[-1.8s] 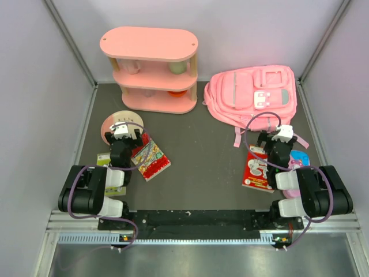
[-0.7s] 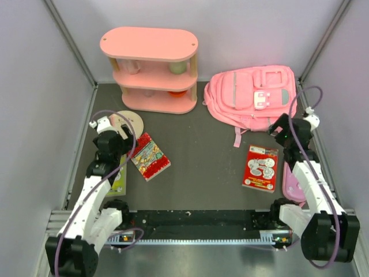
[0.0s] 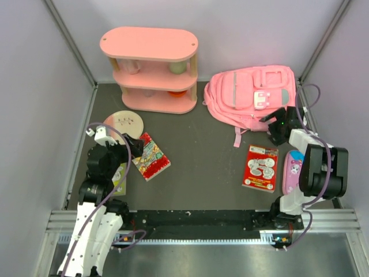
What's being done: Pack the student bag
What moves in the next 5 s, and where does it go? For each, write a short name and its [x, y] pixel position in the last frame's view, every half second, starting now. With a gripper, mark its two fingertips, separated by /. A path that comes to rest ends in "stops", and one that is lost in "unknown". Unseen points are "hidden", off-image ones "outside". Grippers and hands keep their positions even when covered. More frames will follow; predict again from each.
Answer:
pink backpack: [251, 97] [251, 97] [258, 96] [246, 119] [237, 134] [235, 135] [234, 134] [235, 134] [232, 136] [226, 139] [225, 141]
robot's left gripper: [127, 145]/[143, 140] [130, 146]/[146, 142] [140, 144]/[156, 142] [179, 147]/[196, 151] [211, 176]/[224, 185] [223, 176]/[236, 183] [227, 167]/[240, 172] [235, 166]/[235, 166] [225, 169]/[225, 169] [206, 186]/[206, 186] [213, 190]/[213, 190]
robot's right gripper: [260, 121]/[268, 137] [264, 126]/[264, 126] [271, 108]/[271, 108] [254, 148]/[254, 148] [250, 165]/[250, 165] [250, 162]/[250, 162] [251, 159]/[251, 159] [251, 159]/[251, 159] [250, 161]/[250, 161] [259, 158]/[259, 158] [257, 131]/[271, 143]

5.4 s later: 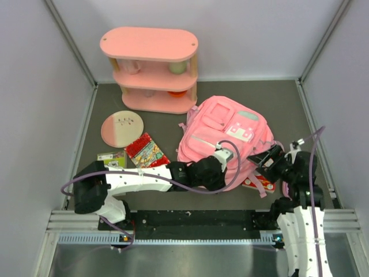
pink backpack: [224, 143] [224, 143] [224, 143] [224, 143] [220, 144] [215, 146] [211, 147] [211, 148] [211, 148] [211, 147] [211, 145]
robot's left gripper: [225, 186]/[225, 186] [225, 187]/[225, 187] [225, 188]/[225, 188] [225, 188]/[225, 188] [208, 178]/[208, 178] [187, 181]/[187, 181] [196, 195]/[196, 195] [201, 192]/[201, 192] [206, 193]/[206, 193] [206, 192]/[206, 192] [180, 176]/[180, 176]
robot's right gripper: [248, 157]/[256, 168] [242, 164]/[246, 176] [238, 164]/[241, 174] [234, 171]/[234, 171] [239, 161]/[239, 161] [248, 162]/[248, 162] [247, 156]/[249, 157] [238, 160]/[247, 169] [220, 177]/[227, 185] [223, 181]/[223, 181] [228, 176]/[228, 176]

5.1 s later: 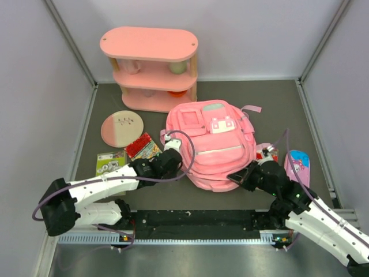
pink backpack: [211, 144] [209, 146] [207, 147] [205, 149] stops
robot's left gripper: [174, 171]/[174, 171] [165, 165]/[178, 167] [154, 159]/[174, 161] [166, 155]/[185, 158] [232, 161]/[249, 169] [251, 172]/[266, 176] [245, 177]/[261, 179] [242, 174]/[259, 177] [244, 175]/[261, 178] stops
robot's right gripper: [229, 176]/[229, 176] [226, 175]/[226, 175] [211, 177]/[211, 177] [238, 153]/[251, 160] [264, 154]/[284, 164] [261, 157]/[277, 170] [260, 156]/[275, 169] [262, 159]/[277, 173] [262, 161]/[276, 175] [267, 160]/[272, 165] [258, 158]/[264, 164]

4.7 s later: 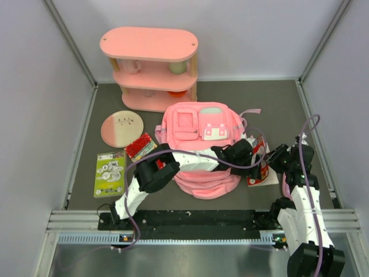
red book with white speech bubbles: [261, 163] [260, 163] [263, 157] [250, 143] [237, 149] [213, 148] [200, 143] [205, 139] [206, 139] [233, 141] [256, 149]
robot's left gripper: [246, 176]/[261, 179] [245, 175]/[259, 178] [234, 157]/[251, 163] [206, 139]/[223, 142] [226, 138]/[235, 140] [201, 134]/[203, 134] [190, 133]/[192, 133] [195, 129]/[197, 129] [197, 130]/[198, 129] [190, 142]/[206, 144] [189, 175]/[202, 190]
robot's right gripper: [261, 157]/[264, 160] [260, 164]/[262, 166] [267, 157]/[267, 157] [253, 148]/[253, 148] [243, 154]/[243, 154] [247, 148]/[256, 156] [234, 159]/[238, 166] [210, 160]/[215, 166] [212, 149]/[213, 150] [237, 150]/[238, 151] [259, 158]/[261, 159]

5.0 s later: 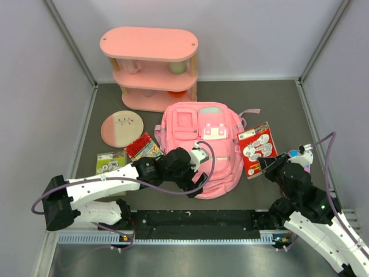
red book with white speech bubbles: [258, 150] [258, 152] [257, 155] [257, 156] [255, 159] [261, 163] [256, 165] [239, 173] [226, 168] [219, 146] [215, 133]
robot's left gripper: [189, 176]/[202, 191] [196, 180]/[205, 193] [199, 183]/[202, 188] [200, 183]/[200, 183] [195, 161]/[195, 161] [193, 142]/[193, 142] [190, 137]/[190, 137] [195, 133]/[195, 133] [203, 130]/[203, 130] [204, 133]/[204, 133] [206, 133]/[206, 133]
robot's right gripper: [260, 158]/[261, 160] [260, 161]/[261, 162] [260, 163]/[261, 164] [259, 164]/[260, 165] [256, 168]/[257, 169] [262, 172]/[263, 173] [264, 172]/[265, 173] [247, 182]/[248, 182] [231, 174]/[232, 175] [221, 152]/[222, 153] [210, 138]/[211, 139]

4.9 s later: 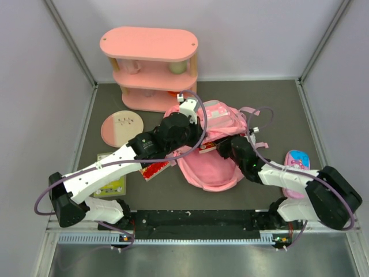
pink backpack: [208, 144] [208, 144] [208, 144] [210, 146] [217, 153] [233, 155] [222, 147] [221, 145] stops
red book with white speech bubbles: [216, 133] [211, 132] [211, 129] [213, 131] [221, 138] [240, 145] [225, 135] [223, 133] hidden hidden hidden
robot's left gripper: [206, 133]/[206, 133] [204, 131]/[204, 131] [202, 131]/[202, 131] [202, 132]/[202, 132] [208, 139]/[208, 139] [212, 145]/[212, 145] [199, 138]/[199, 138] [205, 140]/[205, 140] [191, 144]/[206, 145] [149, 147]/[168, 143] [131, 164]/[148, 154]
robot's right gripper: [211, 139]/[212, 140] [204, 137]/[206, 141] [203, 137]/[208, 146] [203, 141]/[204, 143] [223, 150]/[231, 158] [232, 171]/[243, 178] [231, 152]/[245, 159] [224, 166]/[235, 171] [227, 165]/[235, 166] [213, 155]/[218, 155] [173, 146]/[184, 145]

